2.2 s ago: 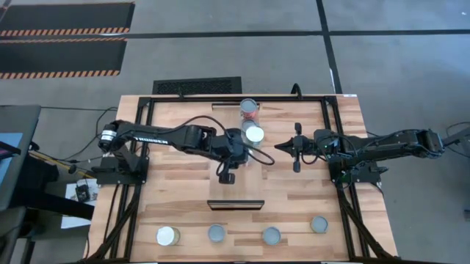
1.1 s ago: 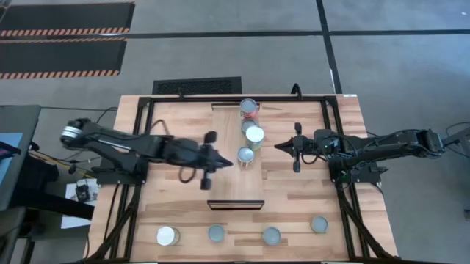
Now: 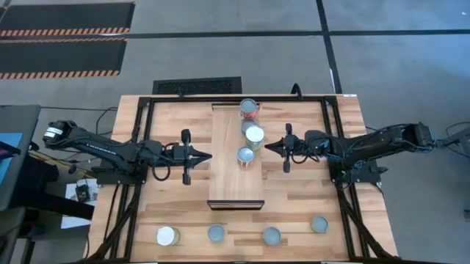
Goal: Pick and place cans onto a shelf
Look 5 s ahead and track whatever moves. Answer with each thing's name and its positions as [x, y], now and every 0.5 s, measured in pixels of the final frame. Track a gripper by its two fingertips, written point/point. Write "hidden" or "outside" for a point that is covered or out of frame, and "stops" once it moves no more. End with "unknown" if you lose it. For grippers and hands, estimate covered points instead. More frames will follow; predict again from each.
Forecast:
robot's left gripper: [212, 156]/[212, 156] [212, 156]/[212, 156] [212, 156]/[212, 156] [212, 156]/[212, 156] [224, 163]/[224, 163] [237, 159]/[237, 159] [234, 157]/[234, 157] [226, 168]/[226, 168] [226, 169]/[226, 169] [225, 174]/[225, 174] [224, 177]/[224, 177]
robot's right gripper: [264, 148]/[264, 147] [256, 149]/[256, 148] [262, 141]/[262, 141] [257, 142]/[257, 141] [260, 157]/[260, 157] [262, 166]/[262, 166] [262, 166]/[262, 165] [271, 181]/[271, 181] [281, 221]/[280, 216] [289, 247]/[287, 234] [316, 232]/[320, 222]

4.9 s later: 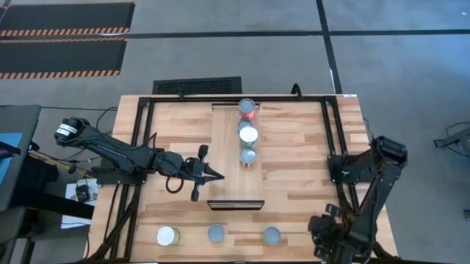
short orange can: hidden hidden hidden hidden hidden [293, 204] [242, 184] [228, 179] [223, 179] stops
robot's left gripper: [224, 177]/[224, 178] [225, 174]/[224, 174] [224, 174]/[224, 174] [224, 175]/[224, 175] [217, 173]/[217, 173] [208, 162]/[208, 162] [202, 152]/[202, 152] [203, 152]/[203, 152] [203, 155]/[203, 155] [202, 163]/[202, 163] [202, 163]/[202, 163]
robot's right gripper: [314, 234]/[317, 224] [311, 228]/[315, 219] [312, 225]/[313, 221] [318, 229]/[321, 219] [319, 227]/[320, 222] [295, 210]/[295, 209] [245, 190]/[245, 190] [230, 189]/[230, 188] [227, 188]/[225, 183] [240, 192]/[240, 191] [262, 183]/[262, 183]

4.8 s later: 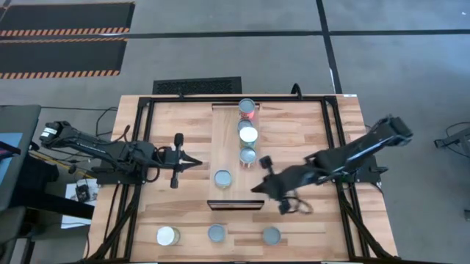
short orange can: [222, 179] [222, 179] [222, 179] [222, 179] [222, 179] [221, 173] [220, 146] [222, 130] [225, 129] stops
robot's left gripper: [202, 163]/[202, 163] [206, 167]/[206, 167] [214, 172]/[214, 173] [218, 178]/[216, 183] [217, 179]/[215, 184] [217, 177]/[217, 179] [218, 150]/[218, 150] [223, 134]/[223, 134] [225, 131]/[225, 131] stops
robot's right gripper: [252, 190]/[251, 189] [272, 163]/[272, 163] [278, 146]/[278, 145] stops

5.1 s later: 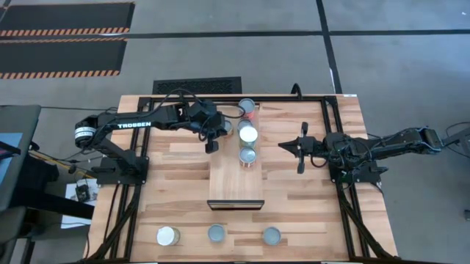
tall green can: [168, 235] [168, 235] [168, 235] [168, 235] [168, 235] [168, 235] [169, 235] [175, 217] [193, 176] [216, 140] [224, 140]
robot's left gripper: [226, 132]/[227, 133] [225, 129]/[225, 131] [206, 163]/[206, 165] [183, 205]/[183, 205] [175, 234]/[175, 235] [166, 244]/[166, 252] [166, 238]/[167, 244] [170, 232]/[170, 232] [185, 176]/[185, 176] [212, 144]/[212, 144] [219, 143]/[219, 143]
robot's right gripper: [278, 145]/[278, 144] [278, 145]/[278, 144] [278, 145]/[278, 144] [278, 145]/[278, 144] [278, 145]/[278, 145] [278, 151]/[278, 150] [279, 159]/[279, 158] stops

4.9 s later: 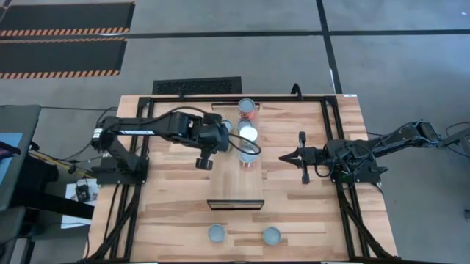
short yellow can: [216, 233] [216, 233] [216, 233] [216, 233] [216, 233] [216, 233] [216, 233] [216, 233] [216, 232] [214, 232] [208, 223]
robot's left gripper: [219, 144]/[219, 144] [224, 142]/[224, 142] [225, 140]/[225, 141] [223, 139]/[223, 140] [212, 170]/[212, 171] [200, 224]/[200, 224] [202, 247]/[201, 249] [210, 244]/[207, 249] [213, 238]/[211, 243] [213, 234]/[211, 238] [202, 244]/[202, 245]

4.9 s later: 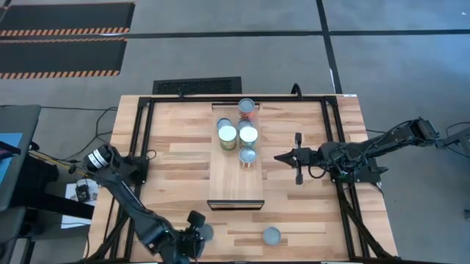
short yellow can: [206, 232] [215, 183] [225, 161] [227, 158] stops
robot's left gripper: [204, 242]/[203, 242] [216, 193]/[216, 193] [227, 165]/[227, 165] [229, 161]/[229, 161] [230, 161]/[230, 161] [230, 161]/[230, 161] [232, 162]/[232, 162] [230, 160]/[230, 162] [229, 159]/[230, 163] [215, 178]/[215, 178] [198, 185]/[198, 185]
robot's right gripper: [274, 158]/[274, 158] [274, 158]/[274, 158] [273, 150]/[274, 150] [273, 151]/[273, 150] [273, 151]/[273, 150] [273, 151]/[273, 150] [273, 150]/[273, 150] [273, 150]/[273, 150] [273, 150]/[273, 150] [274, 151]/[274, 151] [280, 186]/[280, 185]

